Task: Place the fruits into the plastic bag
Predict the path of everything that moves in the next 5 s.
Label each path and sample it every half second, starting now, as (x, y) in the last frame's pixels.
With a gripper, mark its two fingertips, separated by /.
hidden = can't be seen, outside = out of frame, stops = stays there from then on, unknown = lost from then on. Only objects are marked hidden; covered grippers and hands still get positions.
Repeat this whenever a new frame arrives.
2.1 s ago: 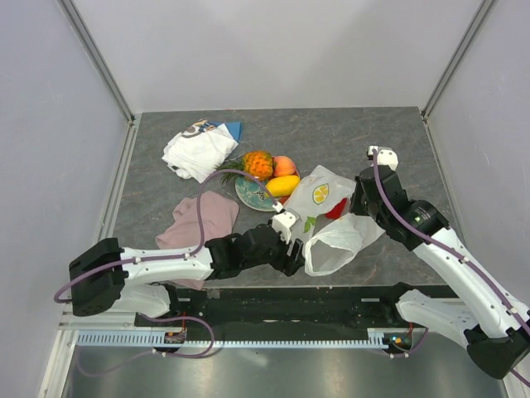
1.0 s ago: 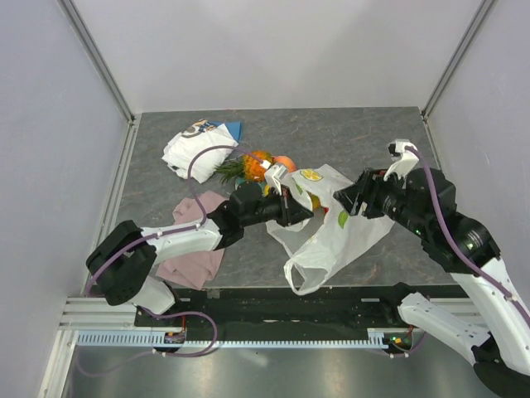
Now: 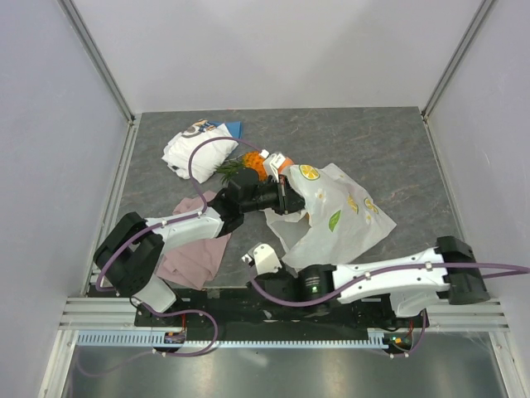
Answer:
white plastic bag: (332, 217) (332, 216) (333, 213) (340, 201) (342, 206) (340, 208) (339, 208) (339, 210) stops
robot's left gripper: (311, 204)/(311, 204) (311, 205)/(311, 205) (310, 201)/(310, 201) (345, 140)/(345, 140) (341, 135)/(348, 142) (276, 110)/(287, 124) (202, 147)/(221, 142) (207, 172)/(220, 163) (213, 174)/(220, 168) (219, 170)/(224, 167) (222, 168)/(222, 168)
robot's right gripper: (263, 301)/(278, 288) (274, 293)/(291, 281) (281, 269)/(281, 269) (377, 179)/(377, 179) (378, 186)/(378, 186) stops

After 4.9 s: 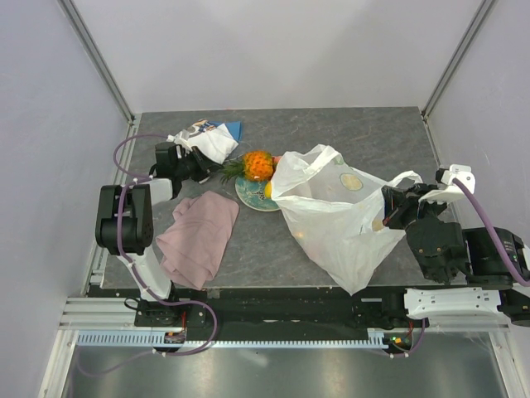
white plastic bag: (337, 213) (337, 213) (337, 216) (338, 220) (336, 224) (335, 228) (336, 228) (336, 229) (336, 223) (336, 217) (338, 221)
pineapple: (250, 166) (249, 166) (228, 157) (217, 147) (238, 134) (311, 126) (339, 172) (336, 211) (331, 189) (326, 176) (323, 207)
robot's left gripper: (222, 167)/(222, 167) (221, 167)/(221, 167) (212, 151)/(212, 151) (206, 141)/(206, 141) (229, 119)/(229, 119) (292, 104)/(292, 104) (306, 161)/(306, 161) (319, 203)/(319, 203) (318, 179)/(318, 179) (314, 163)/(314, 163) (310, 200)/(310, 200)
robot's right gripper: (382, 187)/(382, 187) (383, 187)/(383, 187) (382, 188)/(382, 188) (381, 190)/(381, 190) (374, 191)/(374, 191) (373, 193)/(373, 193) (375, 193)/(375, 193) stops

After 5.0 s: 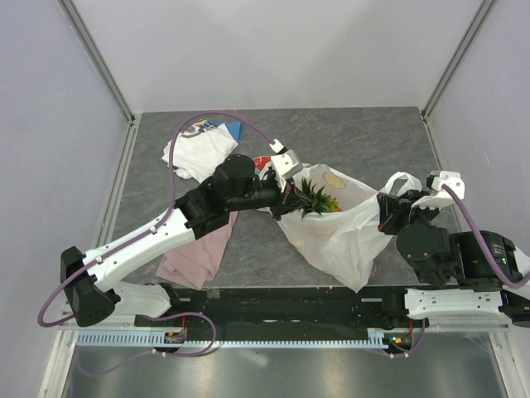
peach: hidden (281, 167) (281, 167) hidden (280, 167) (280, 167) (280, 167) (280, 168) (281, 168) (281, 168) (276, 158)
robot's left gripper: (310, 200)/(310, 200) (327, 207)/(327, 207) (321, 201)/(331, 218) (319, 191)/(326, 218) (282, 155)/(297, 177) (244, 154)/(263, 160) (260, 152)/(277, 155) (269, 157)/(285, 161) (276, 163)/(289, 166) (276, 162)/(289, 165) (270, 155)/(283, 158)
robot's right gripper: (377, 194)/(377, 194) (375, 196)/(375, 196) (375, 197)/(375, 197) (375, 197)/(375, 197) (378, 196)/(378, 196) (397, 195)/(397, 195) stops

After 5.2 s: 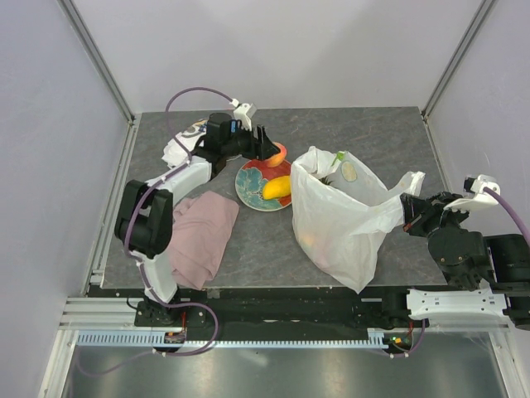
white plastic bag: (343, 216) (341, 217) (340, 218) (342, 221) stops
pineapple: (330, 201) (329, 201) hidden hidden (330, 216) stops
peach: (275, 154) (291, 157) (324, 180) hidden hidden hidden hidden hidden hidden hidden hidden
robot's left gripper: (267, 147)/(280, 151) (271, 141)/(284, 148) (325, 171)/(337, 186) (341, 210)/(348, 224) (341, 235)/(345, 248) (338, 232)/(344, 248) (333, 198)/(343, 217) (269, 143)/(284, 159) (249, 162)/(267, 171) (267, 167)/(283, 179) (273, 175)/(287, 188)

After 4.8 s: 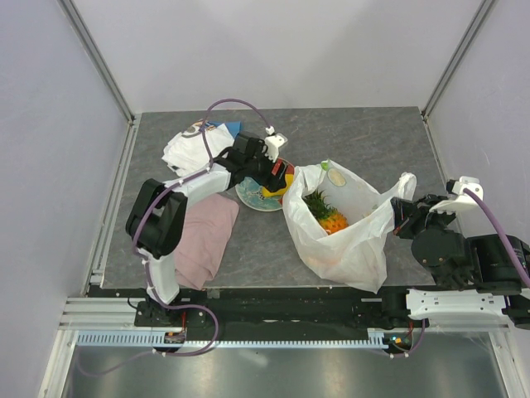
white plastic bag: (342, 226) (342, 226) (342, 226) (342, 226) (342, 226) (345, 229) (348, 234) (348, 235) (347, 237) (343, 238) (335, 234)
pineapple: (327, 216) (327, 216) (327, 216) (327, 216) (327, 216) (329, 224) (332, 231) (332, 233) (331, 233) (326, 229) (320, 226)
yellow mango: (278, 185) (278, 185) (279, 184) (279, 138) (332, 181) hidden hidden hidden hidden hidden hidden
robot's left gripper: (271, 173)/(286, 186) (273, 181)/(286, 193) (273, 182)/(285, 192) (270, 141)/(284, 148) (328, 180)/(337, 193) (347, 231)/(358, 244) (349, 253)/(360, 269) (346, 231)/(359, 253) (312, 197)/(333, 220) (288, 210)/(302, 221) (309, 176)/(309, 176)

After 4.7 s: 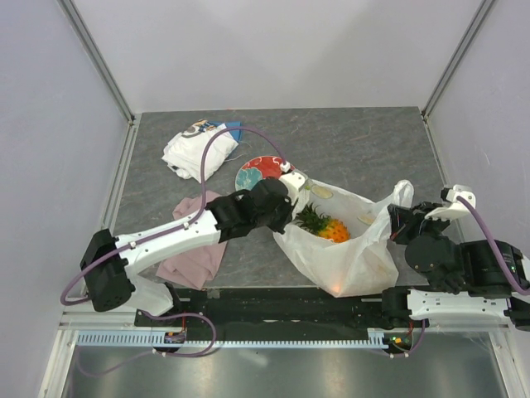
white plastic bag: (341, 239) (332, 231) (324, 225) (324, 225) (324, 227) (324, 227) (323, 227) (311, 223) (344, 170) (364, 145) (366, 156)
pineapple: (324, 227) (318, 225) (314, 224) (317, 225) (319, 226) (320, 225) (320, 224) (311, 223) (331, 178) (340, 148) hidden
robot's left gripper: (290, 218)/(290, 218) (299, 173)/(299, 173) (281, 173)/(290, 184) (322, 179)/(336, 203) (321, 187)/(332, 208) (307, 192)/(320, 216) (303, 186)/(315, 203) (310, 169)/(310, 169) (311, 132)/(311, 132) (323, 112)/(323, 112) (315, 120)/(318, 121)
robot's right gripper: (388, 206)/(388, 206) (378, 192)/(378, 192) (366, 202)/(366, 202) (365, 203)/(365, 203) (370, 205)/(370, 205) (371, 206)/(371, 206) (370, 207)/(370, 207) (331, 200)/(331, 200) (417, 127)/(417, 127) (443, 105)/(443, 105) (436, 110)/(436, 110)

